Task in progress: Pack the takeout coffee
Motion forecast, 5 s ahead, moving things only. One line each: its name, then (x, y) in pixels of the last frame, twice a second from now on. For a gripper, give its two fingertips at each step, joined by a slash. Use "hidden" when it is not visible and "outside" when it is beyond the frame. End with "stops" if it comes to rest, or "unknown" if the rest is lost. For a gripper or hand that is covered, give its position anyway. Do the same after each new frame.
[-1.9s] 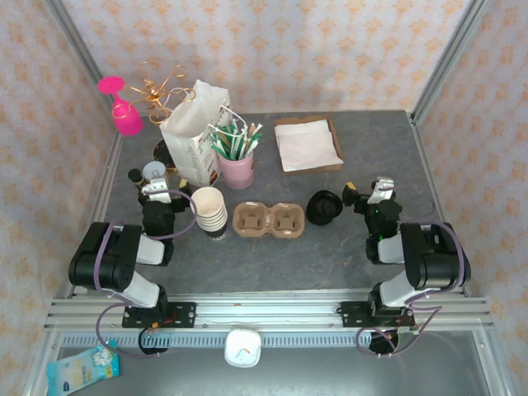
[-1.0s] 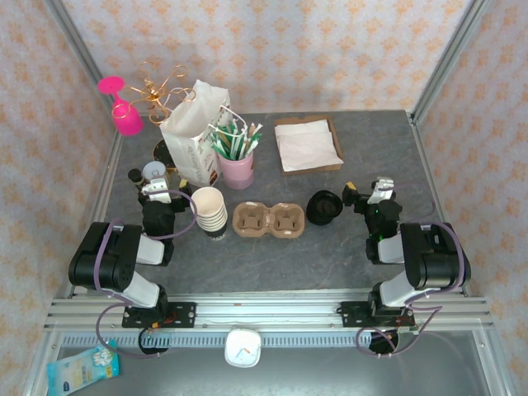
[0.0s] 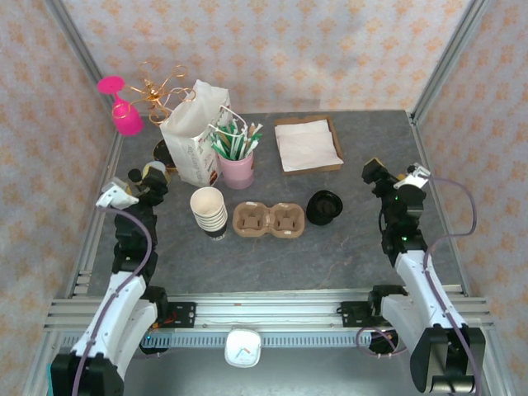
single paper coffee cup: (209, 206) (209, 206) (209, 206) (208, 206) (205, 206) (204, 203) (207, 189) (234, 187) (291, 222) (329, 240) (334, 238)
robot's left gripper: (125, 183)/(148, 166) (132, 192)/(154, 174) (146, 208)/(169, 191) (147, 209)/(170, 192) (148, 209)/(171, 193) (148, 206)/(171, 189) (147, 199)/(169, 183) (152, 192)/(173, 179) (186, 196)/(208, 189) (215, 193)/(238, 189) (217, 191)/(241, 187)
robot's right gripper: (376, 161)/(398, 175) (296, 168)/(321, 176) (214, 197)/(237, 195) (213, 201)/(226, 199) (217, 200)/(221, 199) (218, 197)/(218, 197) (220, 181)/(220, 181) (265, 171)/(265, 171) (325, 228)/(325, 228) (349, 235)/(349, 235) (348, 233)/(352, 235)

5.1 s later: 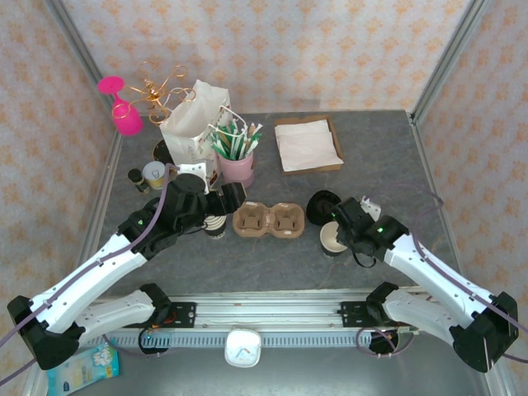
single black lid: (325, 205) (325, 205) (325, 205) (325, 205) (325, 205) (324, 203) (324, 192) (320, 177) (317, 181) (314, 185) (313, 186)
robot's left gripper: (217, 191)/(240, 187) (217, 188)/(240, 184) (222, 180)/(246, 175) (220, 181)/(244, 176) (220, 182)/(244, 176) (220, 182)/(244, 177) (231, 172)/(256, 173) (261, 169)/(280, 192) (292, 172)/(301, 203) (309, 174)/(311, 205) (309, 174)/(311, 205)
robot's right gripper: (347, 233)/(354, 236) (333, 207)/(351, 213) (311, 203)/(328, 203) (311, 202)/(321, 202) (311, 201)/(317, 201) (313, 200)/(316, 200) (317, 186)/(320, 186) (308, 174)/(310, 175) (306, 176)/(308, 177) (303, 178)/(305, 179) (302, 179)/(304, 180)

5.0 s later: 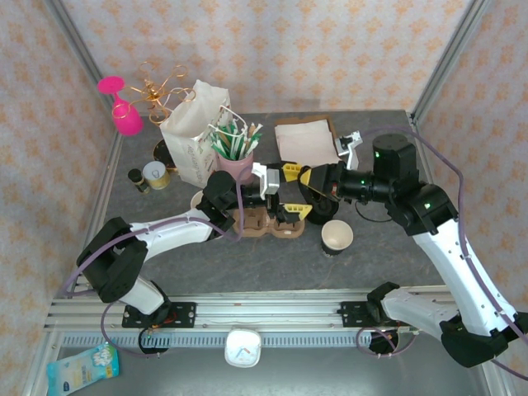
single paper coffee cup: (337, 238) (337, 238) (337, 238) (337, 238) (337, 238) (337, 238) (336, 238) (334, 238) (325, 238) (312, 242) (309, 243)
single black lid: (313, 186) (312, 185) (312, 185) (312, 188) (312, 196) (311, 205) (305, 211) (305, 211) (303, 210) (302, 211) (306, 219)
robot's left gripper: (309, 174)/(311, 205) (307, 174)/(309, 202) (307, 175)/(309, 199) (303, 175)/(307, 198) (307, 181)/(319, 195) (300, 203)/(317, 212) (294, 208)/(311, 216) (291, 209)/(309, 217) (291, 206)/(309, 214) (290, 206)/(308, 214) (291, 211)/(309, 220)
robot's right gripper: (302, 179)/(304, 180) (302, 179)/(303, 180) (301, 178)/(302, 179) (304, 172)/(313, 177) (326, 165)/(350, 177) (361, 192)/(380, 211) (348, 226)/(362, 237) (345, 235)/(352, 240) (338, 239)/(341, 241) (325, 241)/(329, 244) (323, 223)/(333, 229)

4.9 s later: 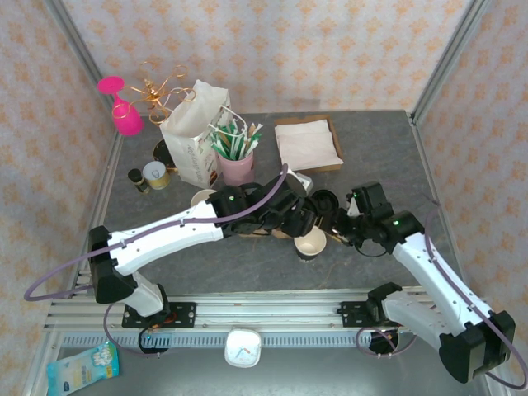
single black lid: (304, 215) (310, 237) stops
robot's left gripper: (290, 209)/(309, 218) (295, 229)/(313, 240) (297, 234)/(315, 246) (295, 231)/(315, 245) (297, 231)/(316, 246) (298, 227)/(320, 243) (290, 218)/(316, 232) (250, 211)/(276, 217) (243, 206)/(269, 211) stops
robot's right gripper: (321, 227)/(330, 233) (341, 215)/(356, 223) (343, 216)/(359, 225) (342, 216)/(358, 225) (340, 216)/(357, 226) (339, 213)/(358, 223) (337, 209)/(358, 218) (302, 224)/(331, 226) (296, 234)/(324, 233) stops

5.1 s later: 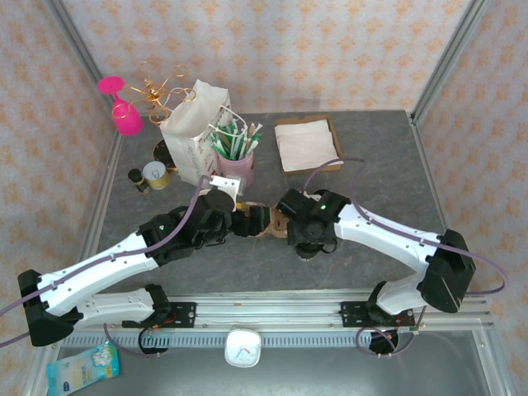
single paper coffee cup: (309, 243) (321, 242) (332, 241) (344, 239) stops
stack of paper cups: (210, 215) (210, 215) (210, 215) (210, 215) (210, 215) (210, 215) (210, 215) (205, 215) (182, 215) (160, 215) (142, 215)
single black lid: (310, 240) (322, 239) (333, 237) (345, 236) stops
robot's left gripper: (241, 205)/(267, 209) (240, 205)/(266, 209) (239, 204)/(266, 208) (240, 202)/(266, 206) (233, 198)/(260, 201) (213, 196)/(239, 198) (217, 199)/(236, 202) (219, 206)/(229, 208) (206, 205)/(210, 205) (158, 203)/(163, 202) (139, 204)/(154, 200)
robot's right gripper: (297, 237)/(322, 235) (299, 236)/(322, 235) (318, 232)/(342, 233) (333, 232)/(359, 236) (330, 227)/(363, 232) (309, 212)/(342, 215) (296, 208)/(328, 211) (291, 207)/(322, 209) (284, 208)/(315, 209) (265, 216)/(296, 213) (260, 218)/(291, 216)

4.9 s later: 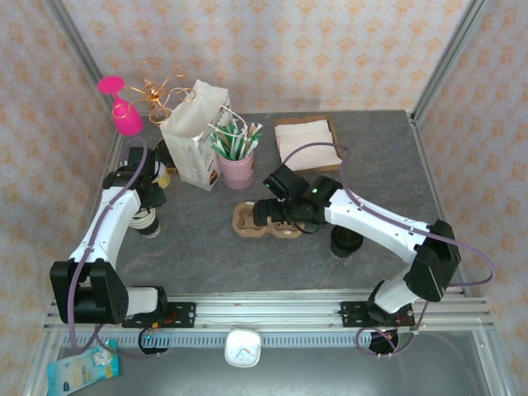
stack of black lids: (323, 208) (323, 208) (323, 208) (323, 208) (323, 208) (325, 207) (345, 208) (355, 210) stops
brown cardboard cup carrier: (268, 220) (268, 220) (268, 220) (268, 220) (271, 212) (276, 201) (296, 198) (308, 197) stops
robot's left gripper: (139, 204)/(152, 200) (130, 190)/(151, 184) (138, 184)/(159, 177) (152, 181)/(171, 174) (154, 180)/(173, 173) (155, 180)/(174, 172) (156, 179)/(174, 172) (157, 179)/(175, 172) stops
robot's right gripper: (261, 218)/(291, 215) (260, 213)/(291, 212) (259, 216)/(283, 215) (262, 219)/(277, 219) (266, 212)/(278, 211) (272, 201)/(282, 200) (292, 198)/(303, 198) (302, 197)/(316, 197) (303, 196)/(316, 196) (303, 189)/(316, 189) (300, 198)/(317, 197)

